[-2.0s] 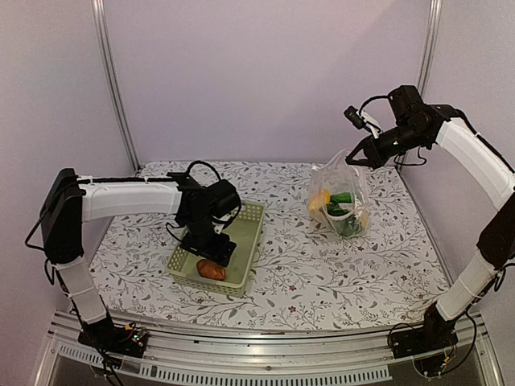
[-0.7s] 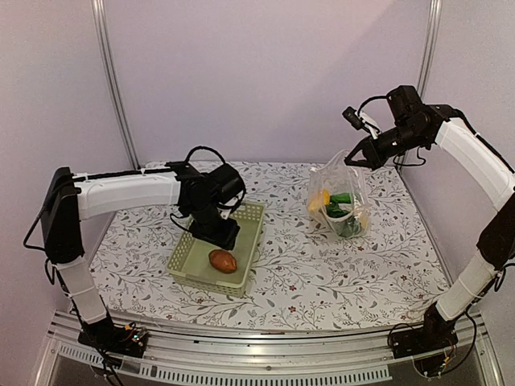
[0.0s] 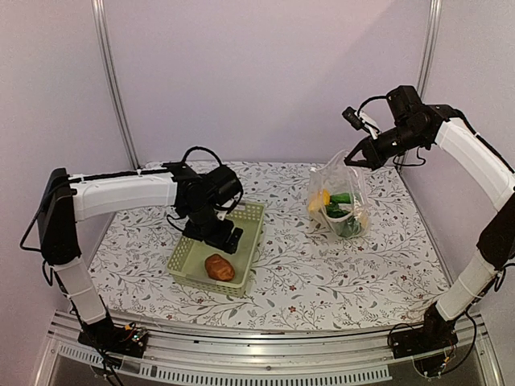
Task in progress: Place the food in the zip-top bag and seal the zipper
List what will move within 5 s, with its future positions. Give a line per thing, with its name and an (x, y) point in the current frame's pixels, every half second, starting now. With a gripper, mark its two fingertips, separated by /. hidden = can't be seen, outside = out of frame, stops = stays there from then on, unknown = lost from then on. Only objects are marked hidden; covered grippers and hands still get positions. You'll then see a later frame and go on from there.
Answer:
brown potato: (220, 268) (220, 268) (220, 266) (252, 221) (315, 182) (342, 174) hidden hidden (323, 201) (310, 231) (302, 235)
clear zip-top bag with produce: (339, 197) (339, 197) (339, 197) (339, 197) (339, 197) (333, 205) (335, 204) (335, 204) (332, 206) (328, 232) (323, 232)
white zipper slider: (314, 168) (312, 170) (312, 170) (312, 170) hidden hidden hidden hidden (305, 179) (315, 201) (305, 200)
robot's left gripper: (204, 242)/(235, 252) (207, 259)/(235, 270) (211, 263)/(232, 271) (236, 210)/(259, 216) (315, 166)/(335, 179) (336, 163)/(354, 183) (330, 171)/(346, 201) (320, 160)/(337, 195) (276, 126)/(305, 158) (287, 198)/(301, 227) (300, 203)/(309, 226)
robot's right gripper: (346, 163)/(346, 163) (345, 164)/(345, 164) (345, 164)/(345, 164) (345, 164)/(345, 164) (345, 164)/(345, 164) (345, 158)/(345, 158) (343, 161)/(343, 161) (342, 162)/(343, 162) (340, 168)/(340, 167) (337, 183)/(337, 183) (328, 187)/(328, 187)

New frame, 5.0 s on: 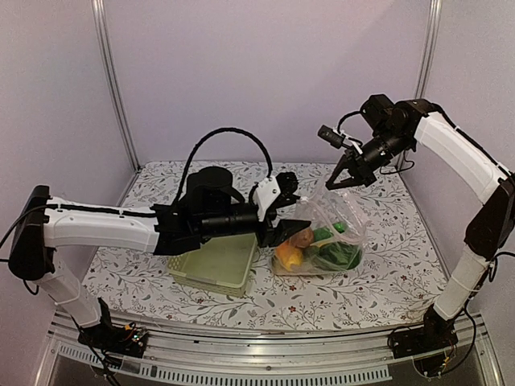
brown potato: (301, 236) (300, 234) (299, 229) (297, 224) (296, 223) (295, 222) (295, 219) (298, 218) (295, 219) stops
clear zip-top bag with produce: (323, 232) (323, 230) (320, 225) (317, 220) (316, 219) (315, 217) (316, 215) (318, 213) (316, 212) (316, 213) (318, 216)
white zipper slider: (304, 199) (304, 199) (297, 193) (289, 187) (286, 185) (282, 182) (274, 177) (272, 175) (275, 171) (278, 173) (280, 179)
robot's left gripper: (300, 202)/(309, 224) (303, 201)/(309, 214) (297, 202)/(297, 202) (290, 196)/(290, 196) (286, 193)/(286, 193) (284, 192)/(284, 192) (276, 187)/(276, 187) (275, 185)/(275, 185) (278, 181)/(278, 181) (280, 184)/(280, 184) (283, 191)/(283, 191)
robot's right gripper: (329, 187)/(329, 187) (329, 185)/(329, 185) (330, 188)/(329, 183) (360, 188)/(360, 179) (366, 219)/(365, 208) (360, 208)/(360, 208) (372, 193)/(372, 193) (378, 179)/(378, 176) (362, 169)/(360, 151) (306, 172)/(302, 155) (284, 180)/(280, 165)

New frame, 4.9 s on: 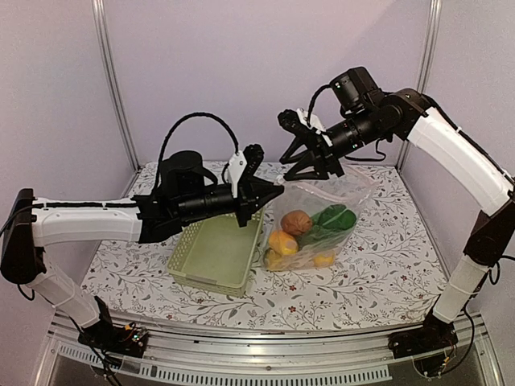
brown potato: (296, 223) (296, 224) (296, 223) (294, 222) (293, 221) (291, 219) (288, 219) (287, 219) (286, 219) (289, 216) (302, 189)
clear zip-top bag with produce: (318, 216) (319, 217) (319, 217) (316, 218) (314, 219) (310, 218) (307, 219) (306, 220) (305, 220) (307, 216) (318, 189)
white zipper slider: (280, 179) (280, 180) (279, 179) (277, 179) (285, 176) (312, 169) (336, 173) (347, 176) (355, 177) (358, 175) (362, 143)
robot's left gripper: (283, 190)/(283, 190) (282, 192)/(282, 192) (281, 191)/(281, 191) (279, 188)/(279, 188) (274, 188)/(274, 188) (270, 185)/(270, 185) (265, 186)/(265, 186) (261, 186)/(261, 186) (260, 186)/(260, 186) (265, 184)/(265, 184) (285, 145)/(285, 145)
robot's right gripper: (285, 178)/(282, 163) (281, 183)/(279, 172) (280, 185)/(279, 181) (279, 182)/(279, 179) (287, 181)/(286, 179) (318, 173)/(318, 171) (342, 178)/(342, 176) (356, 179)/(356, 177) (360, 182)/(360, 180) (363, 182)/(363, 180) (364, 141)/(365, 139)

